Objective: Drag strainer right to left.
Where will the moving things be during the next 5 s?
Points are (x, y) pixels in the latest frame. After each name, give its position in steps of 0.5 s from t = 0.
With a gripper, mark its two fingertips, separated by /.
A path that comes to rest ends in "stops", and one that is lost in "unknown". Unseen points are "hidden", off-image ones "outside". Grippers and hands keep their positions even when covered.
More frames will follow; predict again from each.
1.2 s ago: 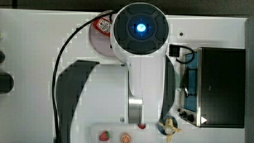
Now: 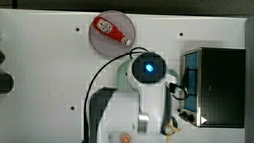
green oval strainer: (133, 82) (133, 82) (133, 82) (131, 83) (127, 83) (115, 83) (100, 86) (87, 85) (74, 83) (61, 83) (53, 83)
gripper: (146, 96)/(135, 76) (132, 99)/(128, 81) (128, 91)/(125, 74) (123, 99)/(122, 83) (116, 96)/(116, 80) (103, 96)/(102, 80) (90, 101)/(89, 85) (75, 94)/(76, 78) (66, 94)/(66, 78) (51, 94)/(52, 78) (44, 96)/(45, 80)

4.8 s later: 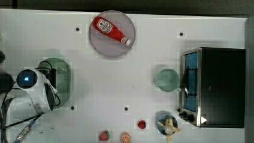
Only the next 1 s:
gripper: (45, 94)/(46, 78) (43, 97)/(42, 81) (56, 88)/(49, 70)

